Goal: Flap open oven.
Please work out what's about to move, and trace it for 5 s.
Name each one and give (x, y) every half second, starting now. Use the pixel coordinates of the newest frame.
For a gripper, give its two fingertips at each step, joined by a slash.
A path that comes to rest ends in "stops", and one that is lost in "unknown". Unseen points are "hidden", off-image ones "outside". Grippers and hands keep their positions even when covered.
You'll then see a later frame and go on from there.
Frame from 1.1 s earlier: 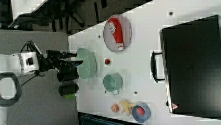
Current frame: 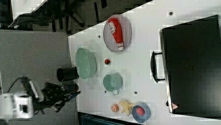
oven door with black handle: (164, 67) (164, 67) (164, 67) (164, 67) (164, 67) (164, 67) (162, 67) (159, 66) (157, 66) stops
black robot gripper: (77, 88)/(80, 92) (99, 86)/(101, 90) (121, 80)/(123, 83) (142, 71)/(146, 73) (150, 68)/(154, 70) (157, 66)/(161, 67) (155, 65)/(159, 66) (150, 65)/(153, 65) (146, 65)/(149, 65) (147, 67)/(149, 67) (147, 68)/(150, 69)

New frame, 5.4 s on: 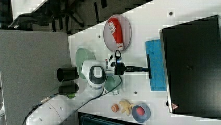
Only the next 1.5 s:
black robot gripper: (148, 69)/(150, 70) (128, 65)/(130, 67) (108, 61)/(111, 63) (97, 58)/(100, 61)

